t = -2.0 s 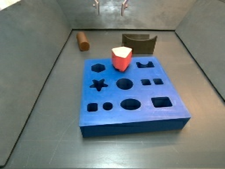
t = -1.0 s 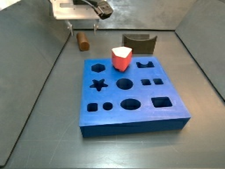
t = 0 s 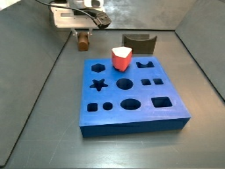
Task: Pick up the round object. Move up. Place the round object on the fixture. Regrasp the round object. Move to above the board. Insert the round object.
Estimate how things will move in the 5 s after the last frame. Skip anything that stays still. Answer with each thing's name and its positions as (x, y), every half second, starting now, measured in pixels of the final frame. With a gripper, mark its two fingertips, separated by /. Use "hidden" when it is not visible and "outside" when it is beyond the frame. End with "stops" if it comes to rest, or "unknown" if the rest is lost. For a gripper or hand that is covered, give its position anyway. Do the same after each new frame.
brown cylinder: (83, 42) (83, 39) (82, 36) (82, 33) (80, 23) (79, 13) (78, 4) (85, 8) (96, 14) (108, 11) (120, 2)
gripper: (88, 42)/(80, 42) (87, 42)/(78, 42) (88, 41)/(80, 41) (87, 33)/(78, 33) (86, 25)/(77, 25) (85, 13)/(75, 13) (84, 0)/(73, 0) (93, 9)/(83, 10) (104, 16)/(94, 16) (114, 19)/(104, 20) (125, 7)/(115, 8)

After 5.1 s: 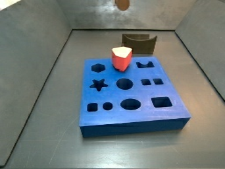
brown cylinder: (122, 0) (130, 0) (137, 0) (141, 3) (141, 16) (140, 30) (140, 36) stops
gripper: (127, 5)/(117, 6) (135, 2)/(125, 2) (143, 2)/(132, 2) (146, 5)/(136, 4) (144, 25)/(134, 25) (143, 39)/(134, 39) (149, 39)/(130, 39) (152, 26)/(131, 26) (155, 14)/(133, 14) (161, 0)/outside (162, 2)/outside

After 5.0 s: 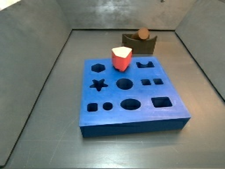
gripper: (162, 2)/outside (161, 2)/outside (160, 2)/outside (160, 2)/outside (159, 1)/outside outside outside outside outside (151, 13)/(129, 12) (149, 28)/(128, 28)

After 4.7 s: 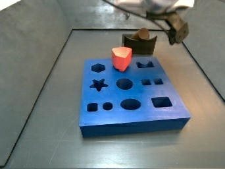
brown cylinder: (140, 36) (140, 36) hidden hidden (140, 13) hidden hidden hidden hidden hidden hidden
gripper: (150, 20)/(128, 19) (148, 33)/(128, 33) (148, 37)/(128, 38) (143, 35)/(134, 35) (144, 20)/(135, 20) (145, 3)/(135, 2) outside outside outside outside outside

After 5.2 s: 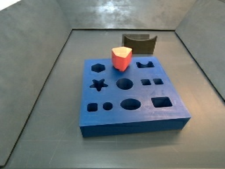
brown cylinder: hidden hidden hidden hidden hidden (120, 13) (123, 34) (124, 57) (127, 67) (127, 69) (124, 71)
gripper: outside outside outside outside outside (133, 8)/(113, 6) (134, 35)/(116, 34) (135, 58)/(118, 57) (135, 65)/(118, 64) (140, 65)/(123, 64) (135, 67)/(119, 65)

